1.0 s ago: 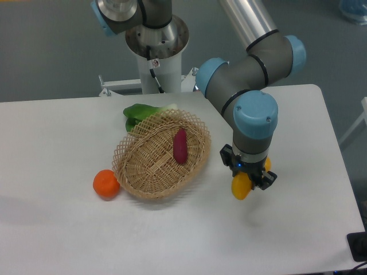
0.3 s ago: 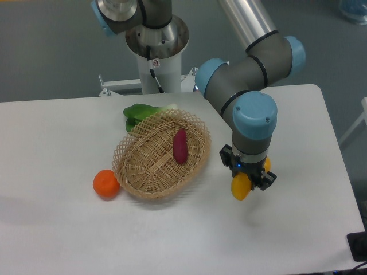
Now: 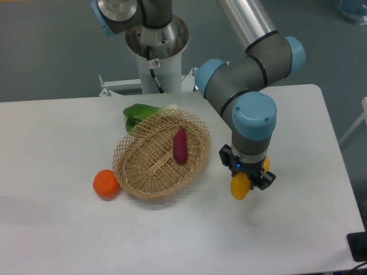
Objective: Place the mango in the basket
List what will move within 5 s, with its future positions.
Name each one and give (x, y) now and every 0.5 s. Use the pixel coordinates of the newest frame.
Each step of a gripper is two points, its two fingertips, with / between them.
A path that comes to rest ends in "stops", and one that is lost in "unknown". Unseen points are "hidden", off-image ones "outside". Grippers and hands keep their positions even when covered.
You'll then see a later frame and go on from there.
yellow mango: (250, 177) (227, 171) (183, 160) (170, 161) (158, 161) (150, 161) stops
gripper: (251, 185)/(238, 177) (228, 180)/(217, 170) (180, 169)/(172, 158) (152, 163)/(146, 152) (144, 164)/(137, 150) (146, 173)/(135, 149) (172, 178)/(157, 154) (209, 179)/(188, 158) (241, 183)/(216, 162) (267, 185)/(238, 165) (284, 180)/(256, 160)

